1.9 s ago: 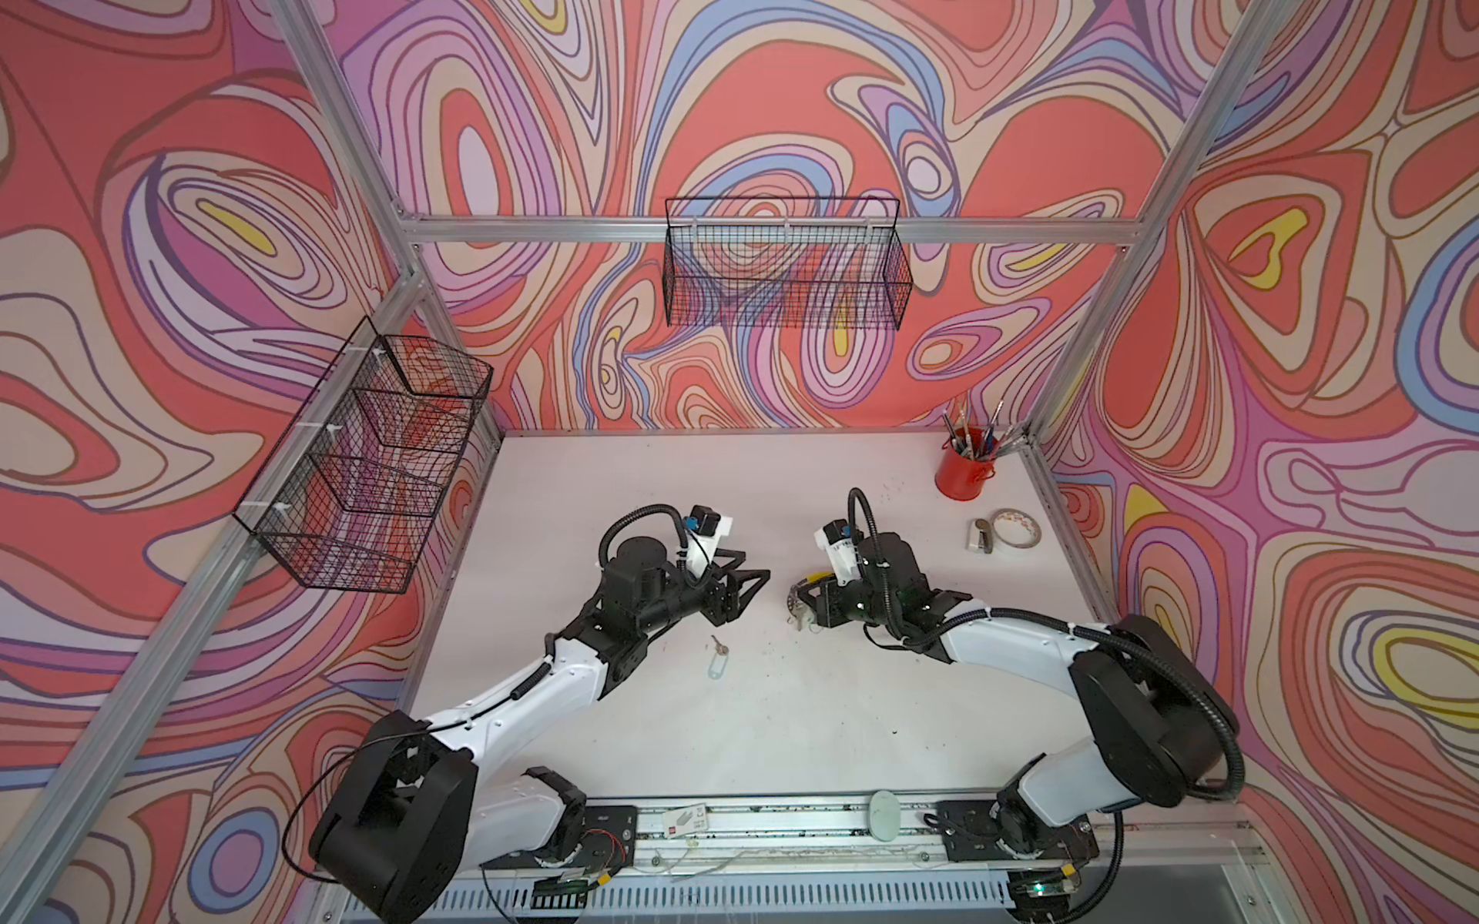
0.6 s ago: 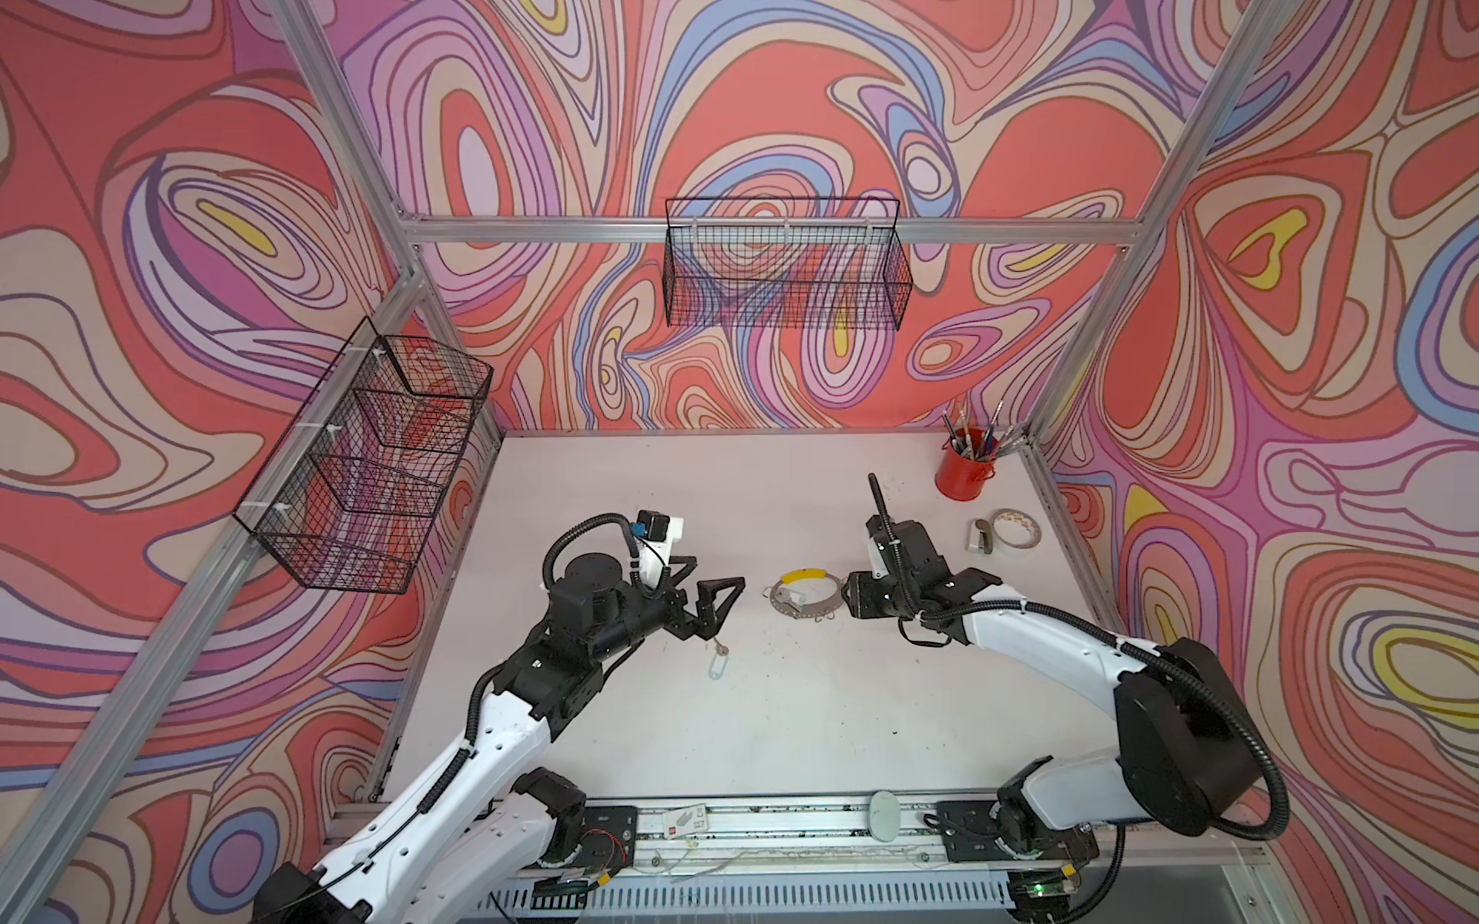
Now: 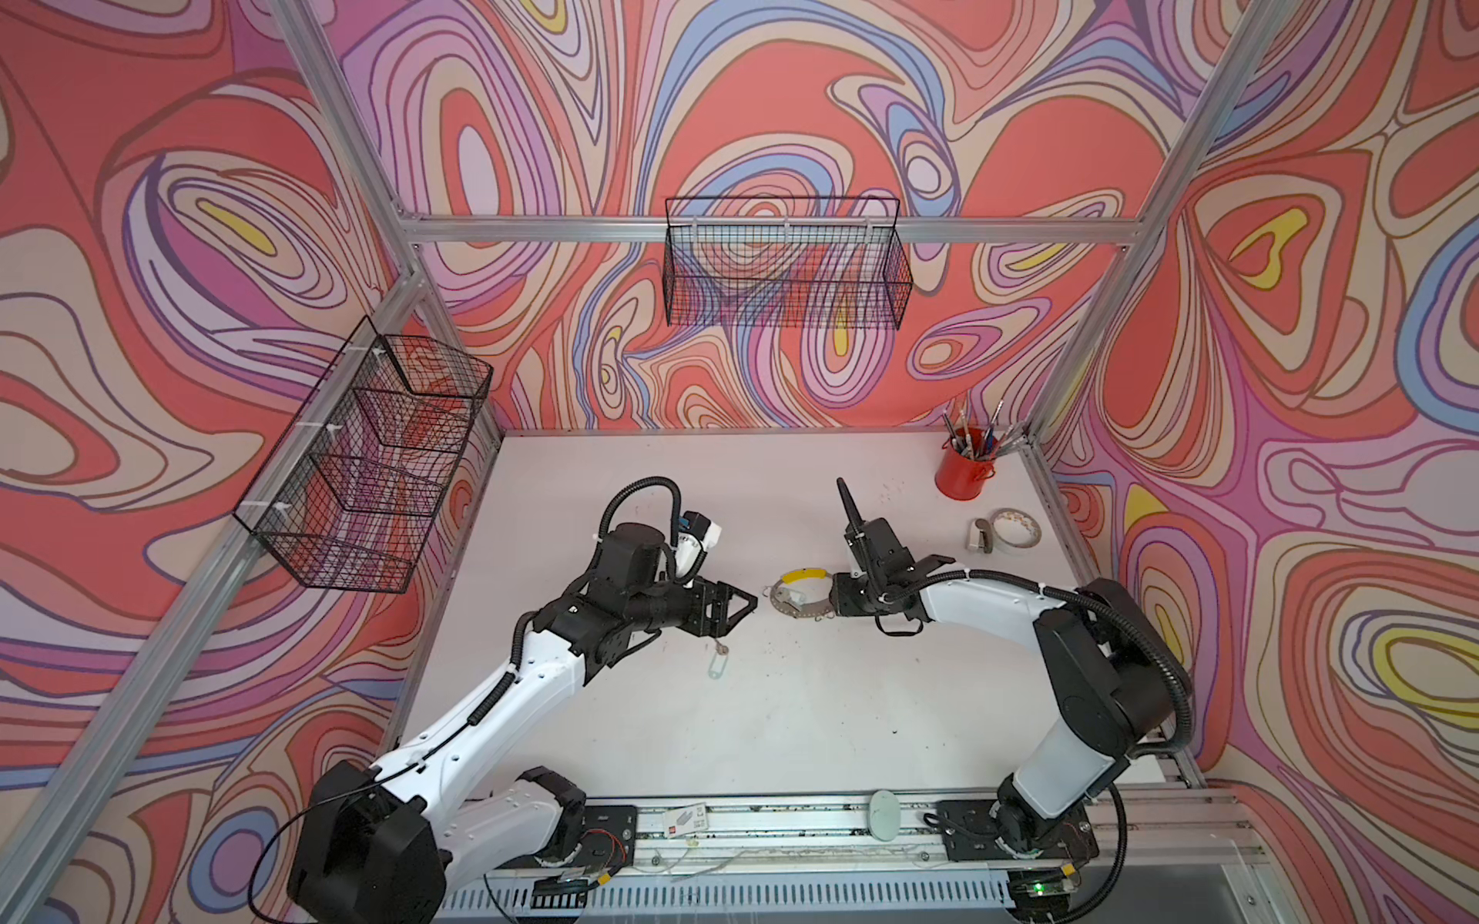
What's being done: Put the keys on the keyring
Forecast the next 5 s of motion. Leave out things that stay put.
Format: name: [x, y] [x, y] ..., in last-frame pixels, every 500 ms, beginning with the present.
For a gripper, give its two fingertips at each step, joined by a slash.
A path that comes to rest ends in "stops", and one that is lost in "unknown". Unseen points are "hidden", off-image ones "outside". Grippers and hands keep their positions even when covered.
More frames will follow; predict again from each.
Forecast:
right gripper: [832, 589]/[834, 610] [825, 593]/[828, 615] [817, 597]/[822, 620] [813, 600]/[819, 623] [818, 598]/[823, 621] [811, 600]/[818, 624] [805, 602]/[813, 626] stops

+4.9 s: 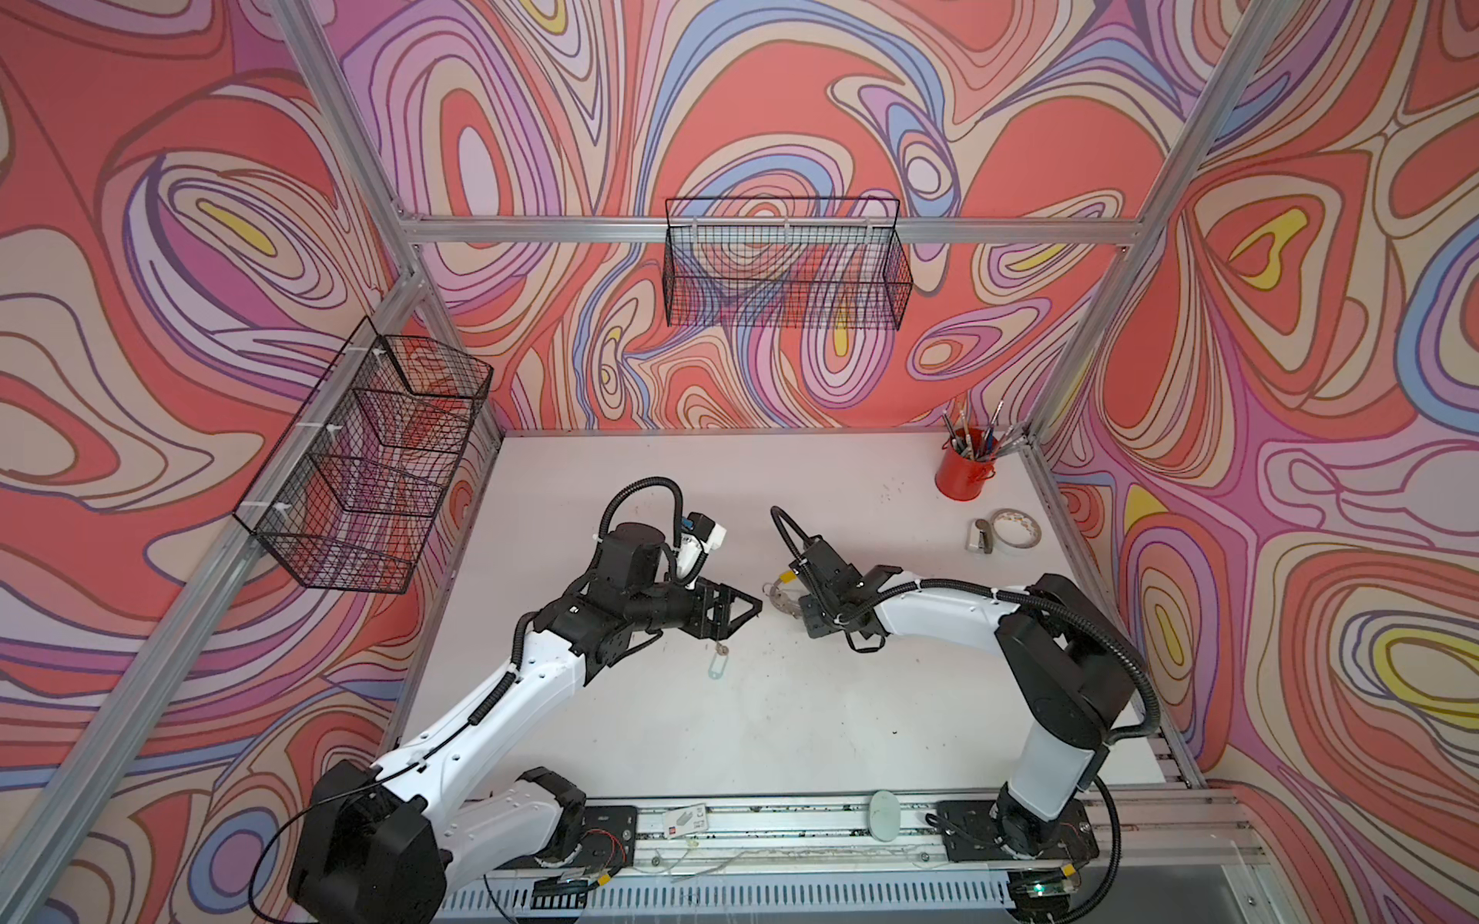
left gripper: [739, 589]/[763, 605] [739, 589]/[763, 605] [739, 589]/[763, 605] [739, 589]/[763, 605] [736, 589]/[764, 605] [711, 574]/[748, 596] [723, 560]/[747, 579] [749, 551]/[763, 573] [776, 555]/[788, 583] [790, 560]/[794, 579] [795, 565]/[796, 575]
right gripper: [800, 605]/[809, 628] [802, 601]/[811, 624] [802, 601]/[811, 624] [800, 603]/[809, 626] [803, 605]/[811, 622] [810, 566]/[813, 575] [804, 554]/[806, 560] [800, 555]/[800, 560] stops

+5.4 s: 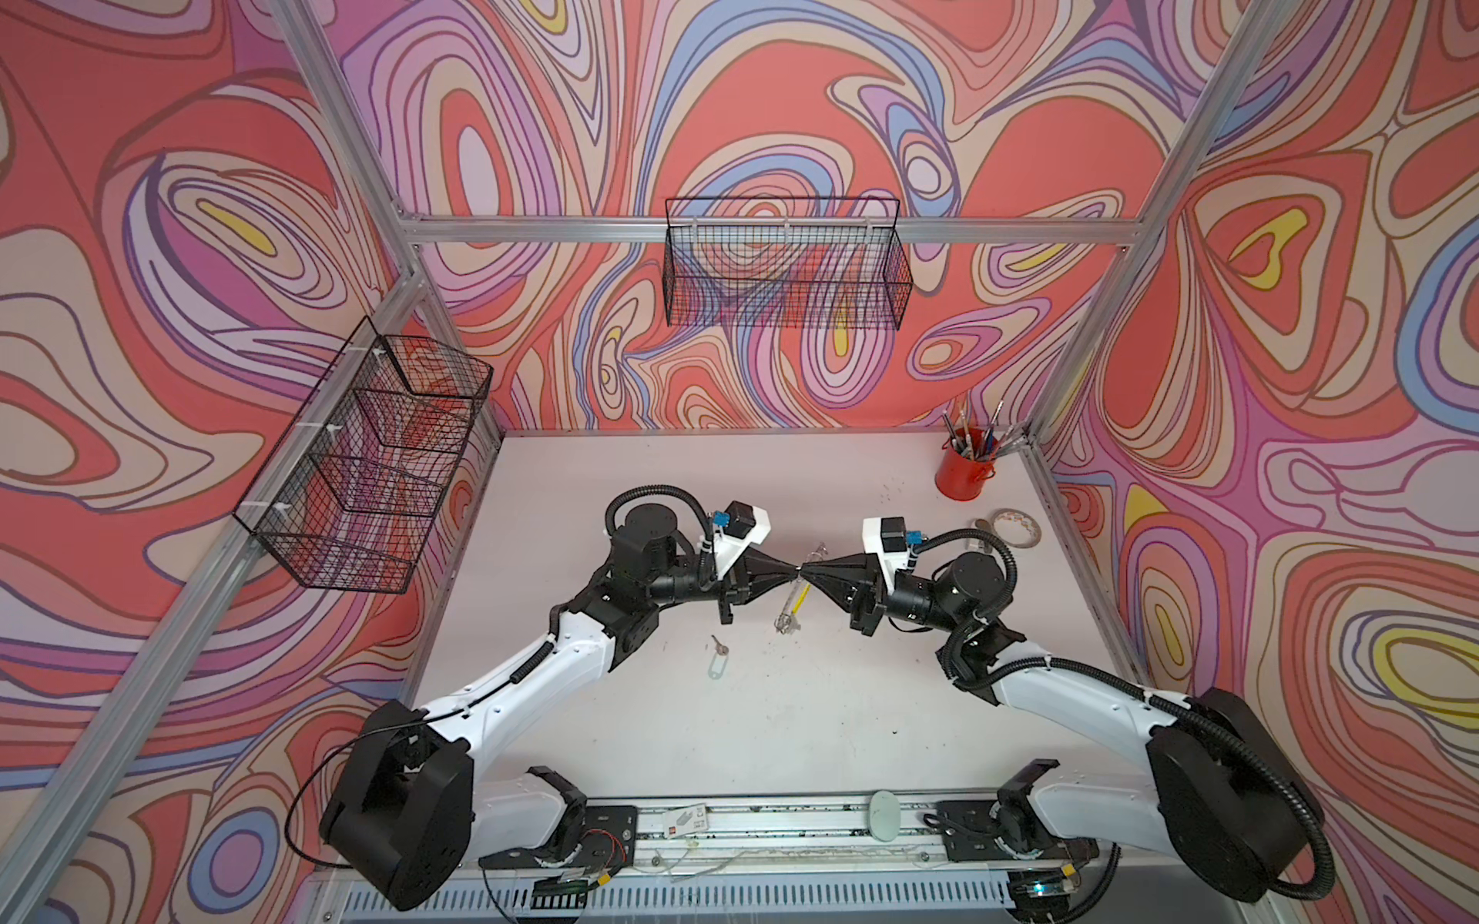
left gripper: [797, 568]/[797, 573] [793, 568]/[793, 573] [791, 568]/[791, 573] [789, 571]/[789, 575] [788, 573]/[788, 577] [788, 572]/[788, 577] [787, 567]/[788, 578] [767, 559]/[774, 592] [782, 561]/[787, 582] [775, 563]/[780, 587] [780, 577]/[781, 595]

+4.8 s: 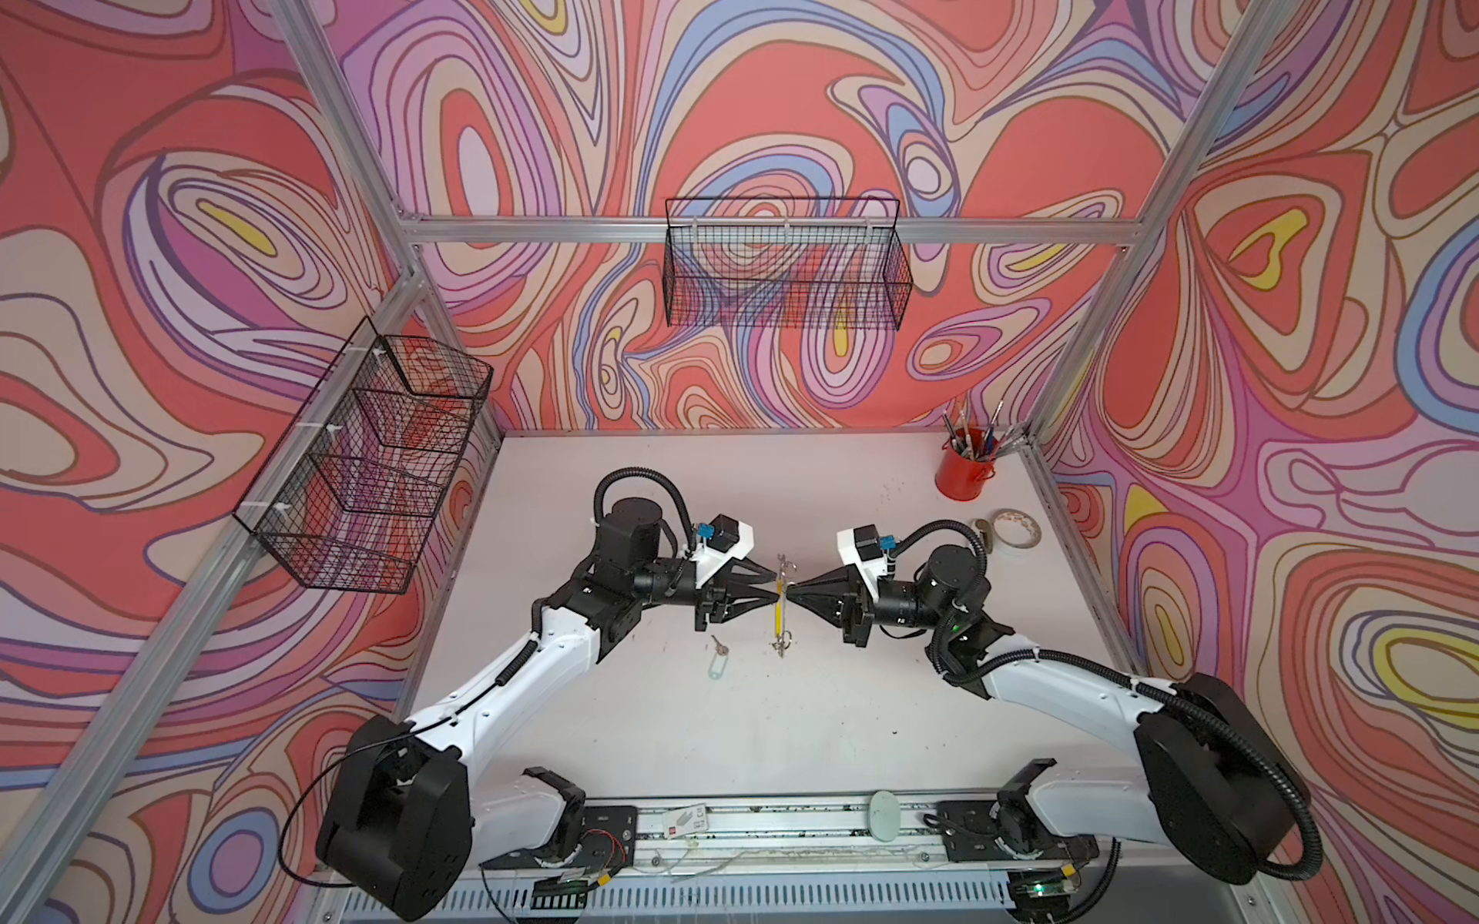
right gripper: [786, 589]/[786, 594] [786, 589]/[786, 594] [788, 585]/[788, 599] [797, 571]/[792, 595] [822, 565]/[806, 586] [851, 560]/[823, 576] [871, 558]/[836, 570] [855, 561]/[830, 579] [831, 563]/[816, 586] [809, 571]/[799, 593] [800, 584]/[795, 598]

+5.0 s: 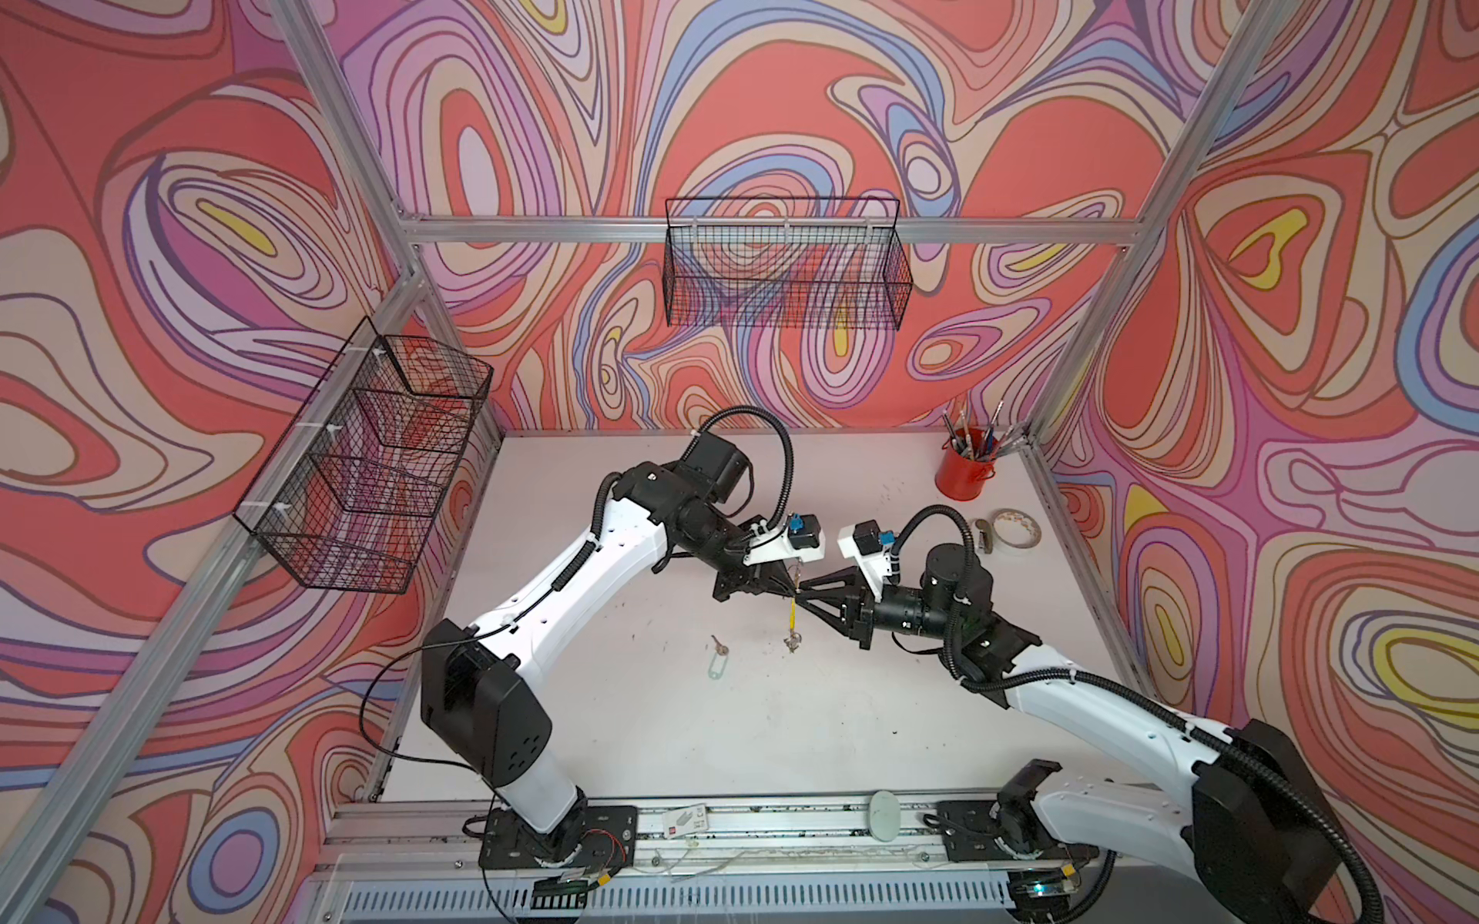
left gripper: [795, 584]/[795, 589] [772, 570]/[776, 590] [760, 561]/[767, 593] [784, 568]/[789, 594] [790, 571]/[792, 595] [788, 580]/[789, 605] [795, 589]/[795, 601] [795, 591]/[795, 596] stops
right gripper: [800, 584]/[795, 598] [798, 588]/[796, 598] [798, 593]/[798, 599] [800, 597]/[800, 602] [800, 596]/[800, 601] [800, 595]/[800, 601] [800, 594]/[800, 599] [810, 585]/[804, 598] [827, 571]/[813, 596] [843, 568]/[819, 596] [853, 565]/[821, 592]

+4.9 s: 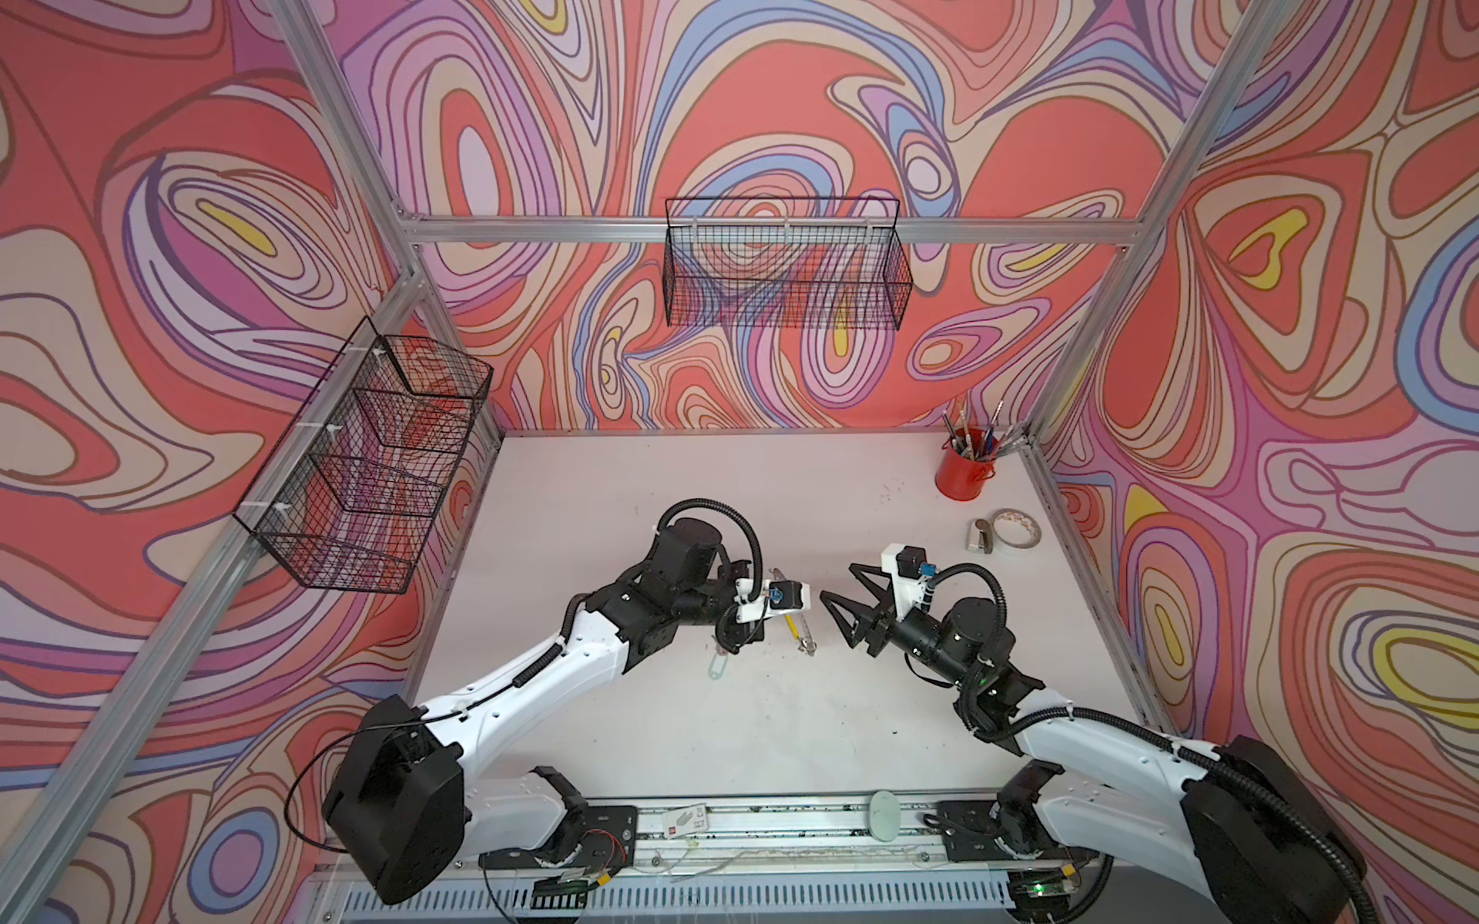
large metal keyring with yellow sleeve: [790, 614] [793, 608] [756, 594] [677, 579] [658, 596] [657, 598] [658, 600] [662, 603] [666, 605] [719, 624] [756, 617]
small key with pale blue tag: [719, 658] [719, 658] [719, 658] [719, 658] [719, 658] [719, 658] [728, 657] [743, 654] [758, 651] [783, 626] [797, 619]
left gripper: [788, 603]/[788, 608] [795, 594]/[795, 598] [753, 573]/[753, 580] [665, 569]/[665, 576] [645, 589]/[645, 596] [645, 589]/[645, 596] [647, 589]/[647, 596] [652, 589]/[652, 596] [656, 589]/[656, 596] [712, 605]/[712, 612] [756, 605]/[756, 610]
right gripper: [850, 566]/[820, 594] [862, 559]/[823, 587] [865, 564]/[825, 571] [775, 624]/[761, 635] [731, 642]/[727, 660] [724, 642]/[725, 655] [729, 642]/[731, 652] [742, 641]/[743, 648] [756, 640]/[756, 644] [788, 612]/[788, 617] [797, 608]/[797, 614]

